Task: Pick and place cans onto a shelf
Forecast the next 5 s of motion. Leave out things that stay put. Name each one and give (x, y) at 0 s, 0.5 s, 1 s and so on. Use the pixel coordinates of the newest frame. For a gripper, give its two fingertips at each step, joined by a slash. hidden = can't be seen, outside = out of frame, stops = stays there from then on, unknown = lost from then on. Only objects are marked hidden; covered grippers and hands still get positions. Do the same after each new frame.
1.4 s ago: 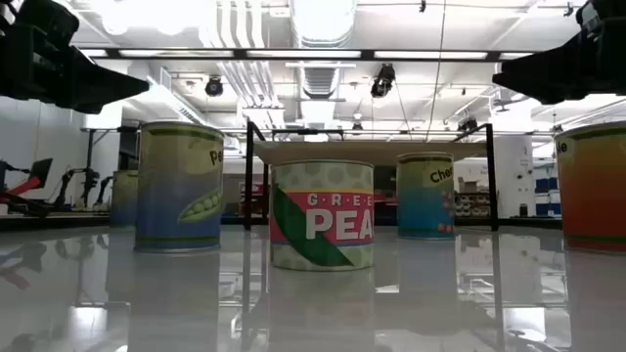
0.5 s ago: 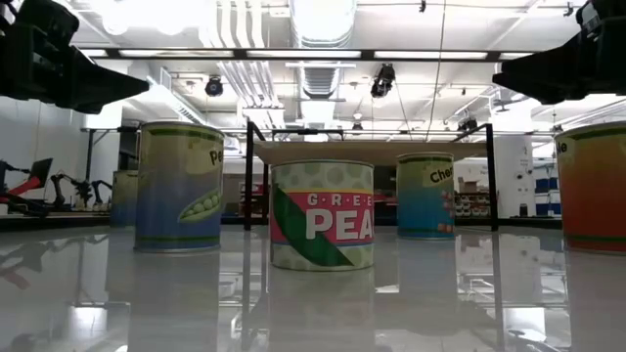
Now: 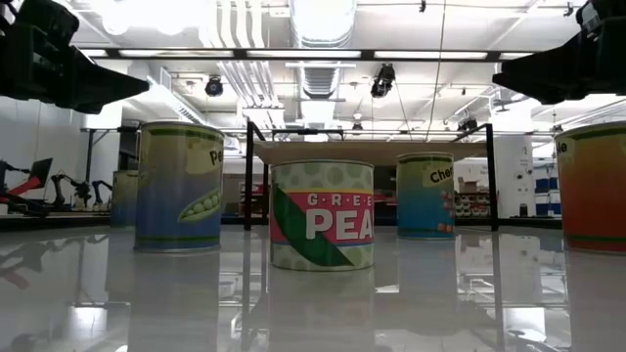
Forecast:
robot's left gripper: (147, 87)/(147, 87) (147, 87)/(147, 87) (147, 87)/(147, 87) (147, 87)/(147, 87) (147, 87)/(147, 87) (147, 87)/(147, 87) (147, 87)/(147, 87) (148, 63)/(148, 63) (143, 25)/(143, 25) (140, 15)/(140, 15) outside
robot's right gripper: (499, 84)/(490, 89) (499, 84)/(490, 89) (499, 84)/(490, 89) (499, 84)/(490, 89) (499, 84)/(490, 89) (499, 84)/(490, 89) (499, 84)/(490, 89) (502, 62)/(490, 90) (502, 39)/(489, 72) (500, 44)/(488, 69) (497, 42)/(488, 70)

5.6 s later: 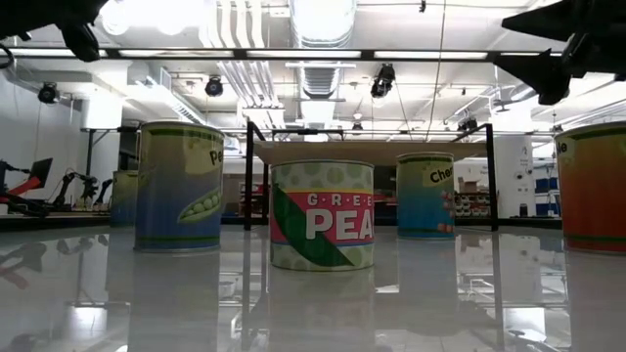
blue cherries can: (425, 196) (425, 196) (425, 196) (424, 196) (419, 196) (414, 196) (411, 194) (378, 104) (365, 86) (357, 116) (357, 118)
robot's right gripper: (492, 42)/(485, 70) (458, 25)/(456, 50) (477, 93)/(472, 105) (473, 147)/(467, 146) (446, 168)/(440, 168) (422, 184)/(418, 182) (414, 175)/(413, 178) (373, 72)/(384, 94) (357, 73)/(379, 79) (346, 110)/(370, 111) (350, 95)/(378, 97)

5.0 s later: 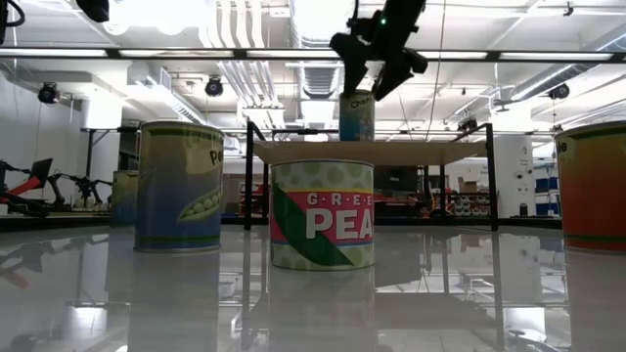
blue cherries can: (357, 118) (359, 118) (359, 118) (340, 117) (325, 117) (312, 118) stops
robot's left gripper: outside outside outside outside outside outside outside outside (168, 52)/(168, 52) (176, 118)/(176, 118) (169, 148)/(188, 144)
robot's right gripper: (350, 95)/(378, 97) (382, 66)/(399, 68) (381, 104)/(381, 104) (360, 99)/(360, 99) (363, 105)/(363, 105) (333, 116)/(333, 116) (332, 113)/(332, 113) (359, 59)/(359, 59) (405, 32)/(405, 32) (420, 29)/(420, 29) (427, 43)/(427, 43)

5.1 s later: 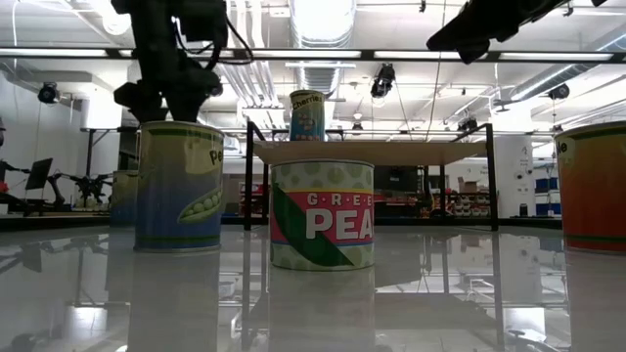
yellow can: hidden hidden hidden (155, 194) (149, 195) (149, 195) (149, 195) (149, 195) (149, 193) (165, 175) (210, 131)
robot's left gripper: (166, 152)/(189, 148) (162, 166)/(190, 163) (164, 170)/(187, 168) (161, 169)/(185, 167) (145, 154)/(171, 149) (142, 157)/(169, 151) (139, 157)/(171, 151) (139, 168)/(170, 162) (142, 177)/(172, 172) (152, 135)/(179, 126) (212, 33)/(236, 19)

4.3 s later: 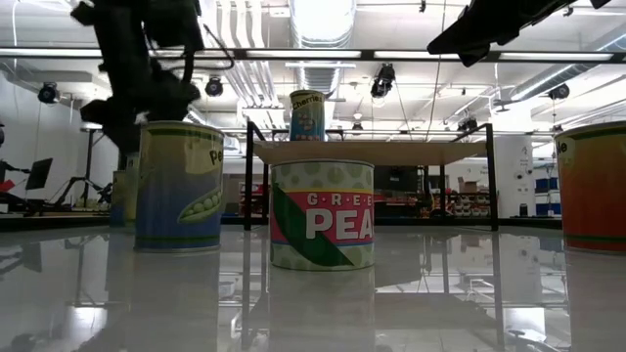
yellow can: (150, 190) (195, 146) (240, 102) (279, 72) (289, 93) (295, 112) (290, 122) stops
robot's left gripper: (146, 169)/(173, 164) (189, 55)/(214, 40) (244, 31)/(265, 22) (267, 62)/(288, 57) (285, 95)/(305, 89) (287, 96)/(307, 90) (286, 101)/(308, 94) (287, 100)/(308, 93) (279, 56)/(288, 53) (266, 77)/(267, 78) (260, 108)/(260, 108)
robot's right gripper: (428, 48)/(428, 48) (428, 48)/(428, 48) (429, 49)/(429, 49) (430, 53)/(430, 53) (430, 52)/(430, 52) (430, 52)/(430, 52) (430, 52)/(430, 52) (430, 52)/(430, 52) (419, 64)/(419, 64) (365, 53)/(365, 53) (336, 82)/(336, 82)

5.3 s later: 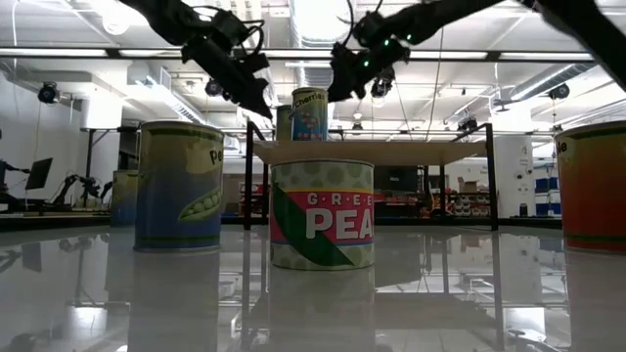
robot's left gripper: (273, 118)/(273, 118) (284, 119)/(284, 119) (273, 110)/(273, 110) (286, 117)/(286, 117) (296, 117)/(296, 117) (299, 114)/(299, 114) (282, 69)/(282, 69) outside outside stops
robot's right gripper: (322, 102)/(322, 102) (318, 113)/(318, 113) (325, 108)/(325, 108) (324, 114)/(324, 114) (325, 116)/(325, 116) (328, 115)/(328, 115) (349, 66)/(349, 66) (424, 46)/(424, 46) (595, 92)/(595, 92) (614, 87)/(607, 108) outside

